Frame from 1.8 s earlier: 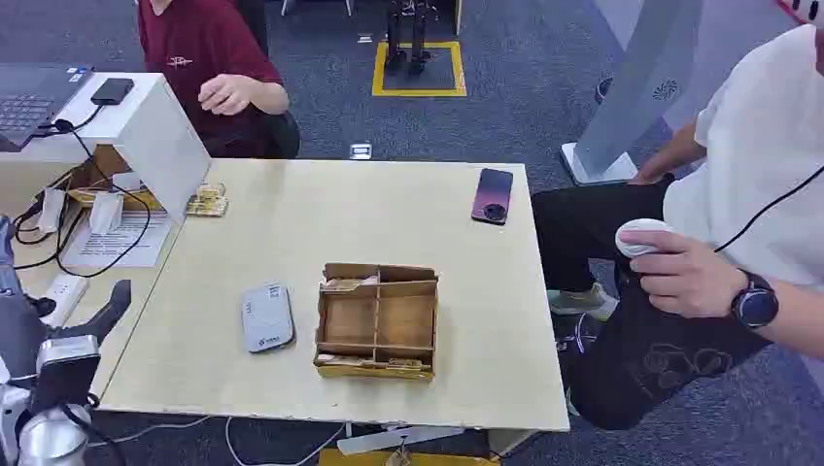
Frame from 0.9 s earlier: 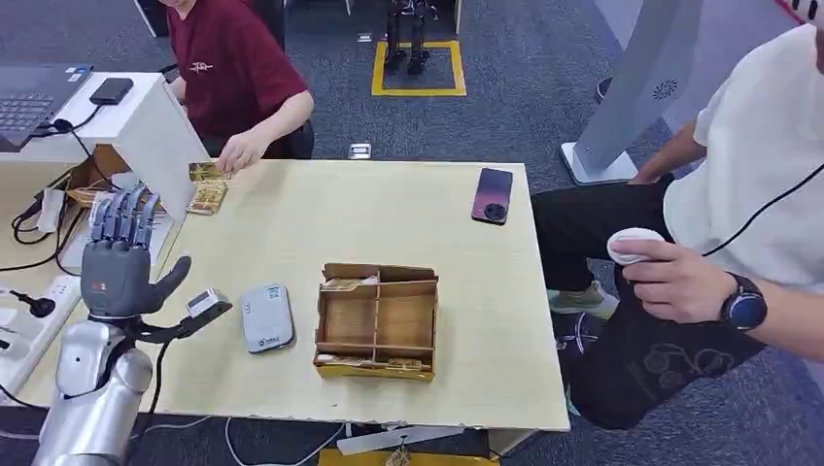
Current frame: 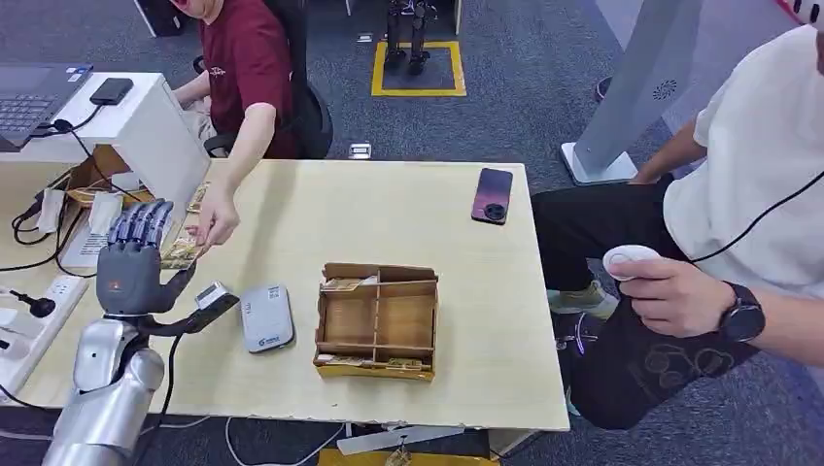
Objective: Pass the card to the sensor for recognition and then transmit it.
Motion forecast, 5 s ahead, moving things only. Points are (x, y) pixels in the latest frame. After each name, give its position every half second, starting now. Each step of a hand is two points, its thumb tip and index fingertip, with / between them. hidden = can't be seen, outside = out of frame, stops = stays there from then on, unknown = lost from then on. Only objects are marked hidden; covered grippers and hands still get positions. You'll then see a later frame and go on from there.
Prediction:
gold card: (180, 251) (174, 241) (189, 275) (204, 309) (213, 314) (249, 292) (263, 284) (255, 290) (248, 294) (245, 295) (243, 275)
white handheld controller: (633, 268) (649, 268) (695, 265) (741, 263) (691, 243) (660, 253) (647, 277) (640, 298) (634, 306) (643, 291) (633, 261)
left robot hand: (192, 264)/(170, 203) (174, 245)/(167, 234) (187, 273)/(177, 264) (200, 302)/(186, 293) (211, 310)/(197, 298) (247, 290)/(235, 277) (261, 282)/(250, 269) (253, 287)/(242, 273) (247, 292)/(236, 278) (245, 296)/(236, 283) (240, 270)/(225, 267)
red-shirted person's hand, image right: (200, 239)/(202, 251) (191, 239)/(189, 252) (199, 213)/(197, 231) (208, 186)/(206, 210) (229, 212)/(252, 236) (237, 242)/(259, 259) (234, 258)/(258, 274) (230, 264)/(250, 278) (230, 270)/(244, 279) (231, 275)/(244, 281) (234, 260)/(246, 268)
white-shirted operator's hand: (640, 259)/(610, 268) (657, 246)/(618, 265) (702, 247)/(660, 263) (747, 248)/(701, 262) (694, 227)/(655, 243) (659, 234)/(626, 254) (644, 259)/(616, 282) (637, 282)/(610, 303) (630, 290)/(604, 310) (641, 274)/(609, 293) (629, 241)/(597, 261)

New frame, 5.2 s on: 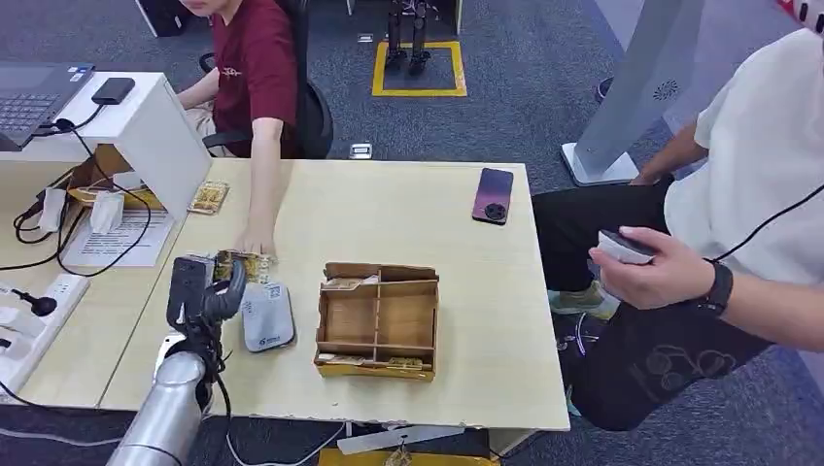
gold card: (242, 266) (200, 203) (201, 198) (202, 193) (205, 182) (206, 186) (206, 188) (206, 191) (205, 197) stops
white handheld controller: (627, 252) (608, 267) (655, 258) (702, 249) (775, 229) (731, 222) (712, 224) (695, 224) (688, 225) (684, 225) (681, 227)
dark smartphone: hidden hidden hidden hidden hidden (121, 53) (111, 64) hidden (77, 66) (85, 52) (97, 36)
left robot hand: (238, 259)/(220, 260) (198, 207)/(182, 197) (206, 216)/(163, 190) (213, 225)/(144, 183) (245, 287)/(189, 210) (292, 370)/(264, 275) (325, 395)/(330, 333) (332, 400)/(346, 341) (334, 394)/(350, 337) stops
red-shirted person's hand, image right: (236, 254)/(246, 263) (226, 198)/(237, 206) (224, 194)/(229, 203) (222, 190)/(221, 200) (219, 174)/(220, 185) (210, 169)/(212, 183) (205, 177)/(206, 195) (208, 179)/(210, 197) (201, 183)/(205, 205) (193, 190)/(191, 211) (194, 194)/(189, 209)
red-shirted person's hand, image left: outside outside outside outside (130, 67)/(127, 75) (125, 44)/(111, 49) (119, 53)/(102, 62) outside (75, 58)/(70, 67) (85, 42)/(70, 49) (94, 25)/(77, 31)
white-shirted operator's hand: (621, 230)/(591, 251) (597, 246)/(574, 267) (652, 239)/(620, 255) (707, 232)/(666, 243) (788, 220)/(742, 210) (733, 209)/(711, 202) (713, 211)/(693, 204) (697, 212)/(675, 207) (690, 213)/(668, 208) (687, 214)/(665, 209) (683, 215)/(661, 212)

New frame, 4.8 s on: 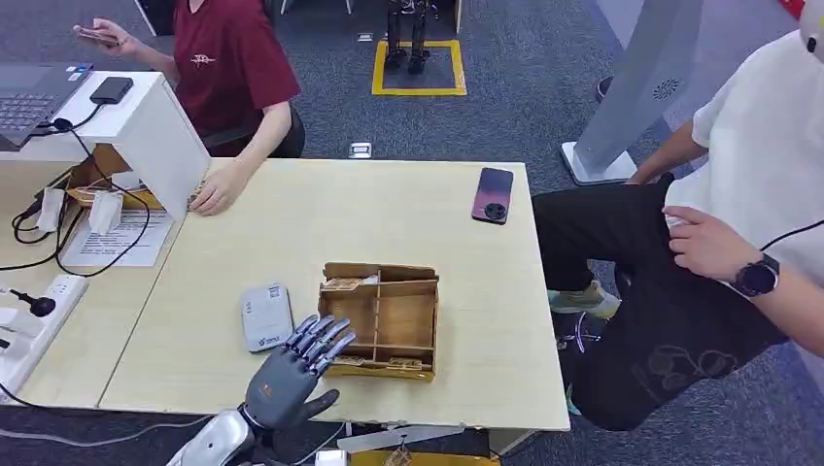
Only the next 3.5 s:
gold card: (344, 360) (344, 360) (339, 361) (335, 362) (331, 356) (316, 305) (279, 247) (254, 214)
white handheld controller: (682, 225) (677, 229) (679, 228) (702, 210) (724, 179) (671, 176) (627, 190) (604, 200)
dark smartphone: (97, 35) (97, 40) (101, 46) (102, 53) hidden hidden hidden hidden
left robot hand: (337, 393)/(354, 335) (339, 395)/(355, 337) (336, 379)/(345, 348) (333, 367)/(336, 357) (329, 360)/(331, 348) (307, 307)/(313, 297) (275, 248)/(280, 236) (256, 212)/(257, 200)
red-shirted person's hand, image right: (194, 194)/(191, 209) (192, 192)/(187, 210) (194, 190)/(189, 208) (195, 189)/(190, 207) (212, 181)/(210, 198) (247, 178)/(260, 196) (237, 185)/(266, 199) (224, 191)/(261, 202)
red-shirted person's hand, image left: (94, 22)/(77, 30) (94, 31)/(77, 35) (93, 36)/(77, 44) (91, 41)/(76, 53) outside outside outside outside
white-shirted operator's hand: (685, 214)/(663, 210) (680, 218)/(657, 216) (683, 217)/(660, 215) (706, 198)/(684, 195) (726, 164)/(702, 163) (677, 163)/(647, 171) (633, 177)/(603, 188) (610, 188)/(581, 198)

